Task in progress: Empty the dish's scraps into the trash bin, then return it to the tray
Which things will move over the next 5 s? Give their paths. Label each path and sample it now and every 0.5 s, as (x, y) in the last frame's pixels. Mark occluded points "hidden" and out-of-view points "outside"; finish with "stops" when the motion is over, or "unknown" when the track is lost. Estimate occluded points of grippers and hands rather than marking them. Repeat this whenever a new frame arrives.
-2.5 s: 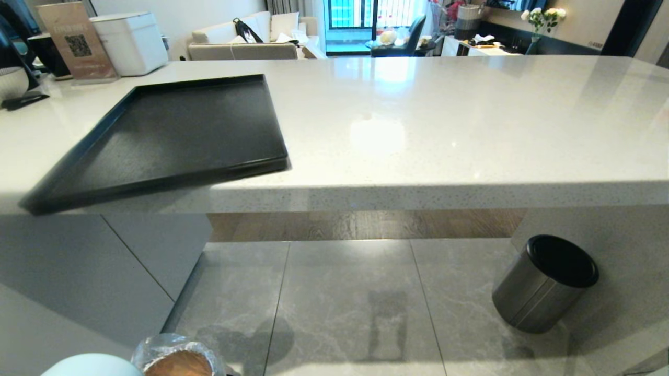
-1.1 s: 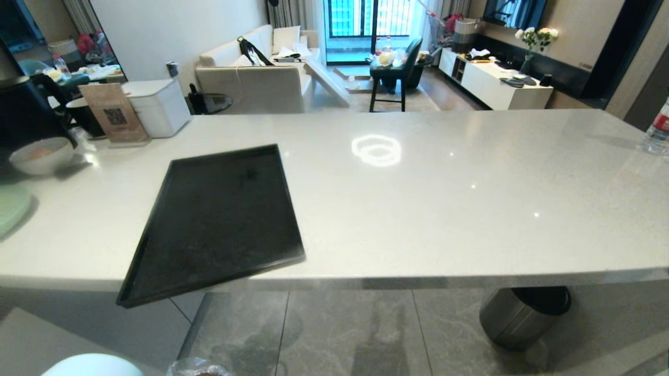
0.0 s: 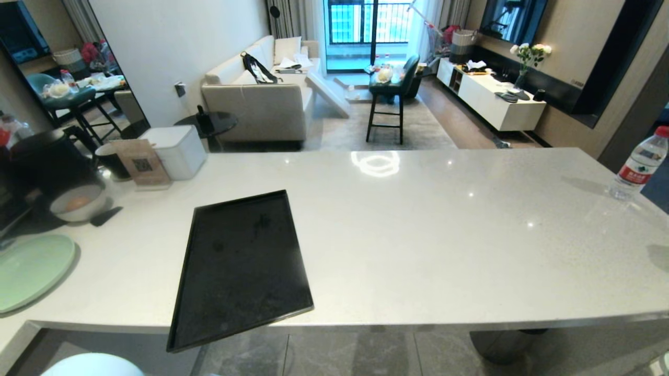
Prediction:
light blue bowl: (92, 368) (92, 368) (92, 368) (92, 368) (92, 368) (92, 368) (78, 365) (66, 341) (102, 282) (146, 278) (189, 274)
robot's left gripper: outside outside outside outside outside outside outside outside (42, 283) (141, 262) (185, 256)

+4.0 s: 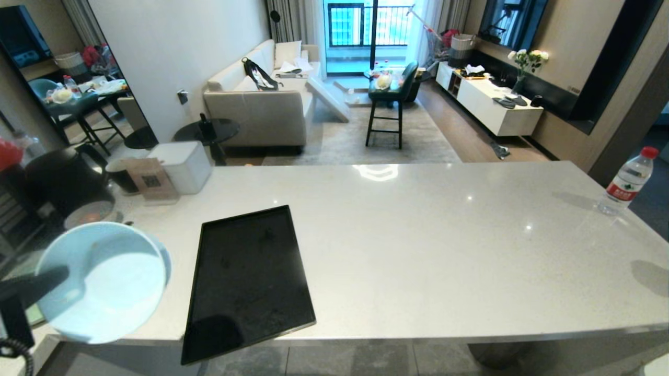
light blue bowl: (102, 282) (146, 278) (189, 274) (225, 271) (229, 273) stops
robot's left gripper: (42, 283) (141, 262) (185, 256) (198, 269) (203, 271) (208, 269) (203, 259) (174, 220) (121, 246) (53, 344) outside

